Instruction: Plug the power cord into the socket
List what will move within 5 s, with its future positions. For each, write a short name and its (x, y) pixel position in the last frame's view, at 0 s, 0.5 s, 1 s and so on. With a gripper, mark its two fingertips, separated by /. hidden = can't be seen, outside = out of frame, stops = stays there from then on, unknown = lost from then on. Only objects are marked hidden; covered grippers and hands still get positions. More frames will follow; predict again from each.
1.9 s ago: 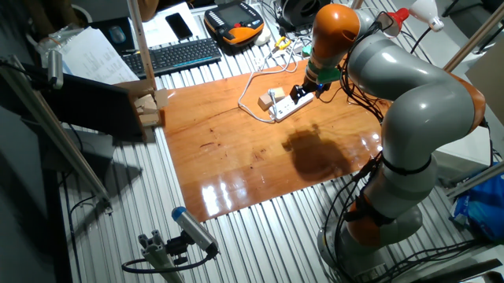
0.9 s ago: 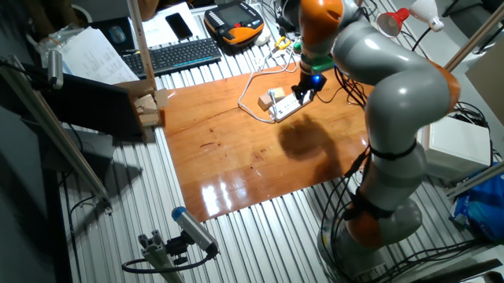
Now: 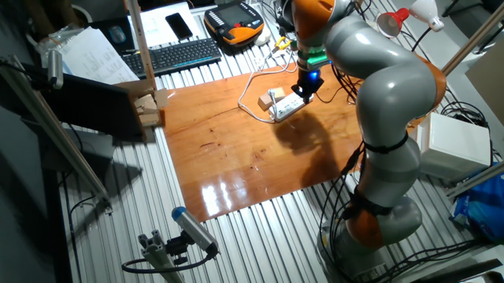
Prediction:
gripper: (305, 103)/(305, 103) (305, 102)/(305, 102) (304, 102)/(304, 102) (304, 102)/(304, 102) (295, 101)/(300, 101) (283, 98)/(288, 98) (287, 97)/(287, 97) (284, 96)/(285, 96) (274, 93)/(282, 91) (269, 89)/(279, 87) (267, 90)/(278, 89)

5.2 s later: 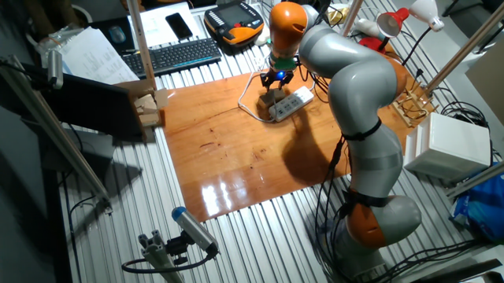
white power plug with cord: (272, 94) (272, 94) (272, 94) (272, 93) (272, 92) (274, 90) (277, 89) (281, 93) (287, 98) (289, 102) (290, 104)
gripper: (267, 90)/(278, 89) (268, 92)/(274, 92) (267, 93)/(274, 93) (268, 93)/(274, 92) (268, 93)/(273, 92) (270, 90)/(275, 90) (275, 90)/(279, 89) (281, 92)/(285, 90) (285, 98)/(289, 96) (287, 102)/(290, 99) (287, 105)/(291, 102)

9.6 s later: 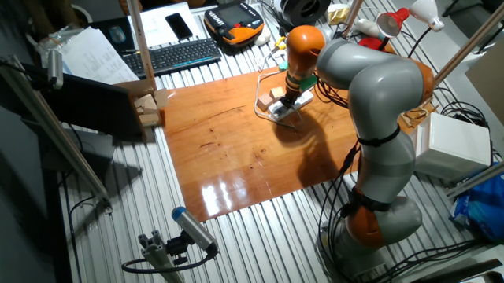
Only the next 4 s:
gripper: (287, 107)/(290, 104) (286, 107)/(290, 104) (286, 107)/(289, 105) (286, 107)/(289, 105) (286, 107)/(289, 105) (285, 107)/(290, 104) (283, 105)/(291, 100) (285, 100)/(288, 98) (294, 96)/(294, 96)

